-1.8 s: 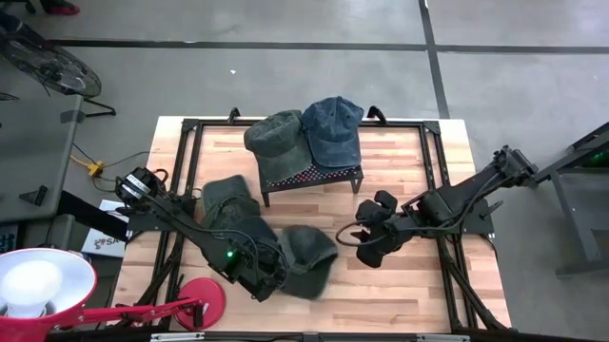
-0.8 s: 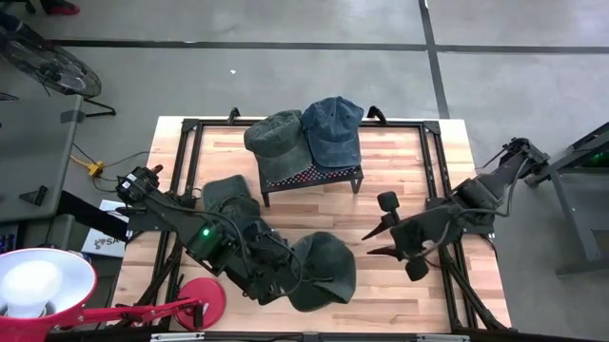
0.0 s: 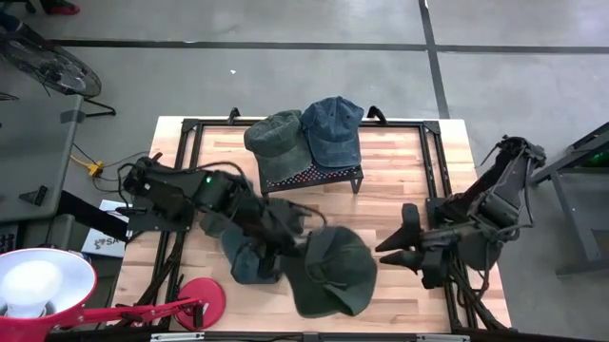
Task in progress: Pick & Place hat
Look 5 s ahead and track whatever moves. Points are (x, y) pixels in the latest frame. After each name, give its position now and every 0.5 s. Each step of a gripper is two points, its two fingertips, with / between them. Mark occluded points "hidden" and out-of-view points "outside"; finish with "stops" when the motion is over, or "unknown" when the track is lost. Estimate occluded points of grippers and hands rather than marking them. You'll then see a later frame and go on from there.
green baseball cap: (330, 272) (339, 272) (344, 274) (344, 274) (345, 274) (345, 274) (345, 272) (356, 257) (360, 245) (370, 250) (377, 267)
robot's left gripper: (299, 255)/(299, 255) (311, 251)/(311, 251) (313, 257)/(313, 257) (314, 257)/(314, 258) (314, 257)/(314, 257) (314, 256)/(314, 257) (314, 256)/(314, 257) (321, 237)/(321, 244) (315, 219)/(318, 237) (325, 215)/(328, 231) (329, 216)/(332, 232)
robot's right gripper: (381, 260)/(377, 250) (381, 240)/(380, 232) (382, 233)/(382, 227) (380, 235)/(381, 232) (374, 237)/(374, 234) (368, 240)/(369, 237) (368, 234)/(368, 234) (369, 227)/(369, 227) (370, 218)/(370, 218) (372, 217)/(372, 217) (391, 252)/(391, 252)

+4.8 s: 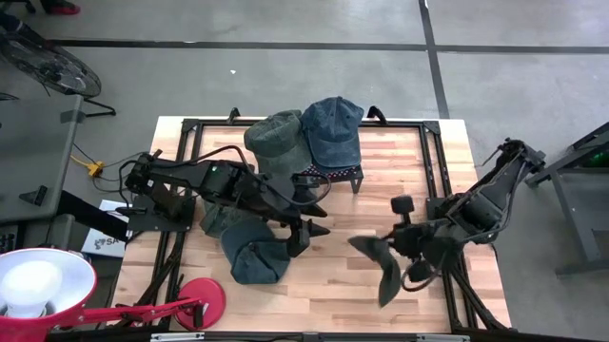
green baseball cap: (381, 264) (372, 272) (363, 279) (363, 267) (354, 260) (352, 256) (345, 252) (327, 240) (303, 208) (284, 163) (284, 143)
robot's left gripper: (327, 216)/(330, 231) (329, 216)/(332, 231) (356, 232)/(357, 248) (374, 240)/(374, 257) (370, 240)/(371, 257) (367, 242)/(368, 253) (367, 249)/(367, 249) (348, 241)/(348, 241) (313, 195)/(313, 195) (296, 148)/(296, 148) (289, 121)/(289, 121)
robot's right gripper: (378, 242)/(378, 242) (403, 257)/(403, 257) (391, 267)/(391, 267) (380, 259)/(380, 259) (372, 251)/(372, 251) (369, 250)/(369, 250) (370, 251)/(370, 251) (373, 240)/(371, 230) (372, 225)/(372, 213) (369, 211)/(370, 200) (368, 199)/(371, 189)

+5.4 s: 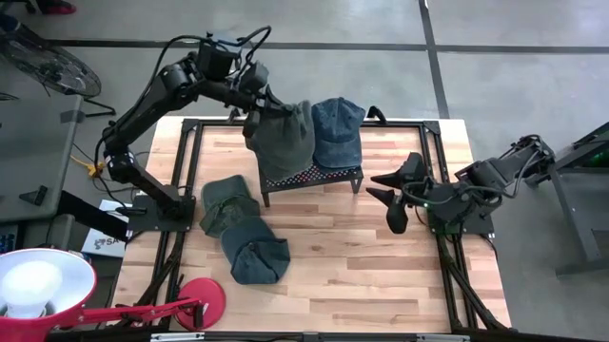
green baseball cap: (285, 139) (295, 138) (292, 143) (288, 149) (286, 153) (281, 149) (267, 136) (276, 135) stops
robot's left gripper: (291, 112)/(291, 112) (301, 111)/(301, 111) (300, 105)/(300, 105) (290, 116)/(290, 116) (283, 124)/(283, 124) (251, 116)/(251, 116) (257, 113)/(257, 113) (269, 113)/(269, 113) (272, 117)/(272, 117) (279, 118)/(279, 118) (278, 114)/(278, 114)
robot's right gripper: (367, 189)/(371, 180) (361, 186)/(366, 177) (356, 188)/(361, 179) (356, 188)/(361, 180) (356, 192)/(360, 183) (356, 192)/(360, 183) (354, 186)/(358, 178) stops

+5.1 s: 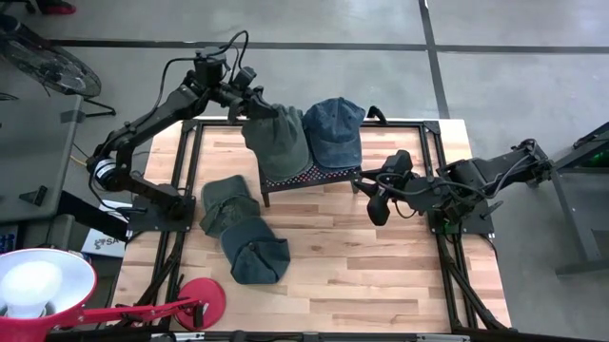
robot's left gripper: (278, 113)/(278, 113) (280, 112)/(280, 112) (281, 112)/(281, 112) (283, 109)/(282, 113) (282, 103)/(283, 109) (282, 102)/(283, 110) stops

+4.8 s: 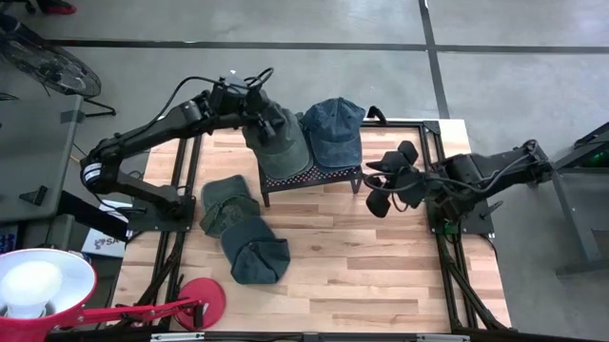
blue baseball cap: (254, 251) (254, 251) (254, 251) (254, 251) (254, 251) (254, 251) (254, 251) (254, 251) (254, 252) (257, 257) (283, 271)
robot's left gripper: (276, 104)/(284, 119) (276, 98)/(286, 114) (285, 92)/(295, 108) (285, 123)/(293, 140) (269, 200)/(277, 215) (258, 259)/(262, 278) (253, 276)/(255, 296) (258, 271)/(259, 290) (255, 267)/(255, 282) (248, 282)/(248, 282) (278, 282)/(278, 282)
robot's right gripper: (361, 175)/(366, 166) (361, 169)/(365, 160) (361, 165)/(366, 156) (360, 169)/(365, 160) (360, 172)/(364, 162) (358, 180)/(361, 170) (358, 183)/(361, 173) (359, 183)/(362, 173) (359, 187)/(361, 177) (359, 197)/(361, 186) (361, 220)/(360, 210)

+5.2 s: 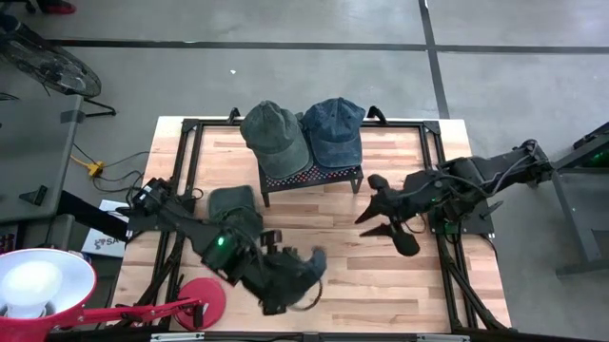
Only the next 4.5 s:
blue baseball cap: (293, 276) (313, 253) (329, 235) (332, 239) (337, 240) (345, 227) (354, 215) (359, 190) (354, 156) (346, 143)
robot's left gripper: (294, 273)/(294, 273) (327, 245)/(327, 245) (333, 237)/(333, 237) (337, 236)/(337, 236) (340, 235)/(340, 235) (340, 231)/(341, 235) (342, 203)/(346, 225) (323, 157)/(336, 179) (308, 127)/(320, 147) (290, 110)/(300, 130)
robot's right gripper: (360, 234)/(356, 223) (365, 236)/(359, 224) (358, 231)/(350, 211) (350, 230)/(342, 213) (347, 224)/(344, 216) (349, 219)/(349, 219) (368, 208)/(368, 208) (374, 185)/(374, 185) (370, 135)/(370, 135) (346, 111)/(346, 111)

